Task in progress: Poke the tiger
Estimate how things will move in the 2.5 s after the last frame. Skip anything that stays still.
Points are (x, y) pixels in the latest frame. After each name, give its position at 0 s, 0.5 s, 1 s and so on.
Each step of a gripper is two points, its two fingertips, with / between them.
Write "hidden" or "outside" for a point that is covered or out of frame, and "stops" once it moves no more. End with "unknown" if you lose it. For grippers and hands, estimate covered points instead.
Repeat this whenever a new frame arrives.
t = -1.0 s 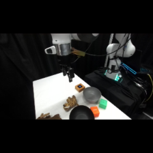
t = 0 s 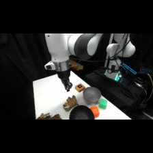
black robot gripper: (68, 91)/(67, 90) (69, 98)/(69, 97) (72, 102)/(71, 101) (73, 105)/(72, 104) (72, 101)/(72, 100) (71, 93)/(71, 92)

